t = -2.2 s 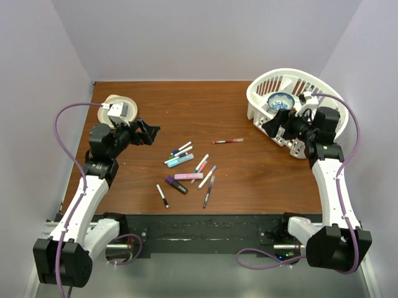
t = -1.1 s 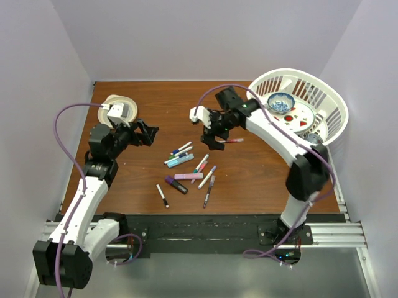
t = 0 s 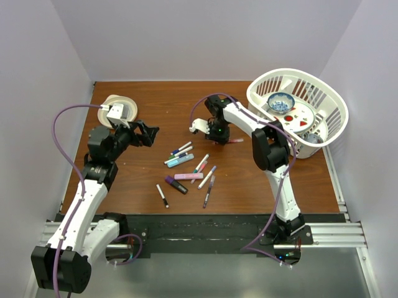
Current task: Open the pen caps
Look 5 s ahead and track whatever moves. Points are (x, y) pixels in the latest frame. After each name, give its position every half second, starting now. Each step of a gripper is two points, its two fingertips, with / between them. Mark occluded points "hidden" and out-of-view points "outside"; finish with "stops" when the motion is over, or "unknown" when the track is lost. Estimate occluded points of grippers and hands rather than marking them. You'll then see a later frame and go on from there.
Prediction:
red pen: (226, 142) (228, 141) (232, 138) (234, 134) (234, 127) (230, 129) (217, 142) (215, 165) hidden hidden (225, 144)
clear pen cap: (239, 140) (240, 146) (236, 150) (231, 153) hidden hidden hidden hidden hidden hidden hidden
robot's left gripper: (139, 123)/(158, 127) (147, 124)/(164, 130) (180, 138)/(189, 143) (219, 144)/(228, 145) (228, 143)/(234, 143) (230, 145)/(231, 146) (213, 160)/(214, 160) (211, 177)/(211, 178) (211, 182)/(212, 182) (196, 196)/(197, 197) (172, 129)/(173, 129)
robot's right gripper: (223, 144)/(223, 142) (224, 143)/(224, 143) (226, 130)/(226, 130) (235, 125)/(235, 125) (234, 125)/(234, 125) (232, 126)/(235, 128) (229, 143)/(236, 128) (224, 174)/(219, 154) (217, 171)/(217, 170) (232, 154)/(232, 153) (223, 147)/(223, 146)

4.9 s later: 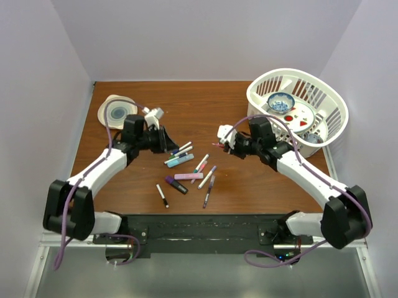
red pen: (225, 147) (223, 136) (217, 122) (221, 122) stops
pink highlighter: (192, 176) (192, 176) (192, 176) (192, 176) (192, 176) (192, 176) (192, 176) (192, 176) (191, 175) (189, 169) (188, 164)
pink highlighter cap: (179, 177) (179, 177) (179, 177) (179, 177) (179, 177) (179, 177) hidden hidden hidden hidden (178, 161)
robot's left gripper: (177, 147)/(179, 147) (158, 115)/(160, 114) (150, 122)/(153, 121) (145, 123)/(152, 122) (141, 114)/(154, 113) (129, 130)/(150, 130) (127, 134)/(148, 134) (112, 138)/(135, 132) (105, 140)/(128, 132) (105, 140)/(127, 132) (118, 137)/(139, 132)
robot's right gripper: (224, 149)/(224, 148) (221, 136)/(221, 136) (216, 125)/(217, 125) (221, 121)/(223, 120) (219, 121)/(228, 117) (216, 159)/(212, 140) (190, 186)/(184, 173) (186, 181)/(184, 167) (188, 183)/(187, 173) (188, 180)/(187, 175) (187, 167)/(187, 162)

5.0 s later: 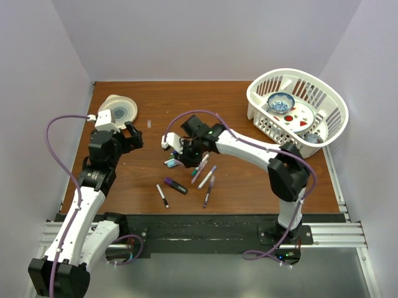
pink highlighter: (188, 164) (197, 158) (198, 155) (198, 155) (197, 155) (195, 154) (188, 152) (186, 159) (187, 161) (191, 157) (201, 151)
pink highlighter cap: (178, 161) (187, 150) (189, 147) (188, 147) (188, 147) (185, 142) (162, 124) hidden hidden hidden hidden
robot's left gripper: (120, 137)/(141, 132) (160, 144)/(170, 137) (179, 146)/(189, 138) (187, 147)/(193, 141) (190, 144)/(193, 142) (186, 138)/(189, 137) (153, 114)/(155, 112) (136, 116)/(138, 113) (133, 125)/(135, 123) (133, 128)/(135, 125) (134, 140)/(136, 138)
robot's right gripper: (187, 166)/(187, 161) (195, 157)/(197, 153) (191, 155)/(193, 152) (190, 155)/(192, 152) (189, 154)/(192, 151) (189, 155)/(190, 153) (185, 160)/(186, 158) (184, 166)/(186, 163) (185, 167)/(186, 164) (186, 167)/(187, 164) (200, 152)/(202, 149)

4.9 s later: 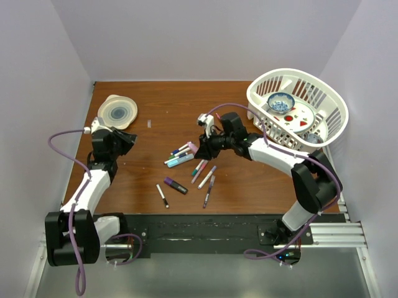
red pen: (222, 123) hidden hidden (222, 123) (222, 123) (222, 123) (223, 119) (224, 115) stops
pink highlighter: (198, 153) (214, 137) (217, 136) (219, 136) (222, 136) (226, 138) (225, 137) stops
pink highlighter cap: hidden (139, 144) (142, 139) (146, 134) (148, 131) stops
robot's left gripper: (133, 139)/(135, 136) (138, 143)/(140, 140) (141, 133)/(144, 131) (140, 134)/(146, 130) (135, 121)/(148, 117) (127, 125)/(144, 124) (128, 129)/(146, 129) (129, 129)/(147, 129) (129, 129)/(147, 129) (134, 131)/(154, 131) (145, 142)/(162, 141)
robot's right gripper: (196, 156)/(197, 153) (210, 143)/(213, 141) (215, 142)/(218, 140) (217, 140)/(220, 138) (219, 141)/(222, 139) (227, 141)/(230, 139) (224, 134)/(229, 132) (221, 132)/(232, 123) (218, 150)/(223, 137) (218, 167)/(219, 150) (218, 168)/(218, 150)

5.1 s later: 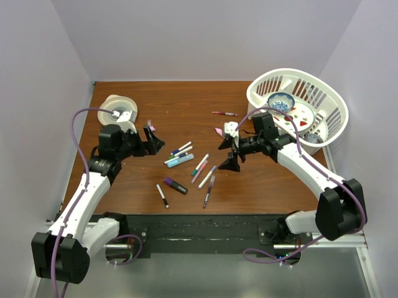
black highlighter with purple tip: (177, 186) (177, 186) (177, 186) (177, 186) hidden hidden hidden (176, 170) (186, 160) (193, 156) (197, 153)
purple highlighter cap: (169, 181) (169, 181) (169, 181) (169, 181) hidden hidden hidden (167, 166) (176, 155) (184, 150) (189, 146)
robot's left gripper: (147, 144)/(164, 143) (152, 146)/(169, 147) (142, 125)/(163, 129) (137, 127)/(158, 130) (114, 129)/(137, 124) (105, 132)/(128, 124) (105, 132)/(128, 124) (111, 131)/(134, 125) (129, 130)/(150, 129) (155, 132)/(169, 132) (167, 135)/(177, 134)
robot's right gripper: (218, 168)/(218, 150) (219, 170)/(218, 152) (212, 180)/(210, 162) (206, 176)/(202, 163) (188, 198)/(184, 185) (180, 194)/(180, 181) (178, 186)/(179, 181) (180, 179)/(181, 174) (188, 165)/(189, 160) (196, 159)/(197, 155) (198, 157)/(199, 153)

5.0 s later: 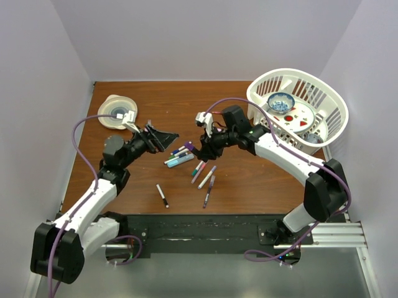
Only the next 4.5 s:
black highlighter with purple tip: (197, 153) (200, 151) (200, 151) (200, 151) (201, 152) (203, 151) (204, 150) (201, 157) (206, 154) (219, 142)
robot's left gripper: (168, 135)/(178, 134) (174, 138)/(184, 136) (188, 140)/(198, 137) (192, 139)/(195, 138) (197, 140)/(199, 139) (196, 140)/(202, 139) (201, 142)/(202, 142) (154, 106)/(155, 104) (149, 139)/(150, 137) (145, 144)/(151, 137)
robot's right gripper: (198, 157)/(199, 153) (200, 155)/(202, 151) (200, 155)/(202, 151) (200, 154)/(202, 151) (197, 157)/(201, 150) (197, 156)/(199, 153) (197, 155)/(199, 153) (190, 164)/(192, 161) (209, 149)/(212, 146) (213, 146)/(216, 143)

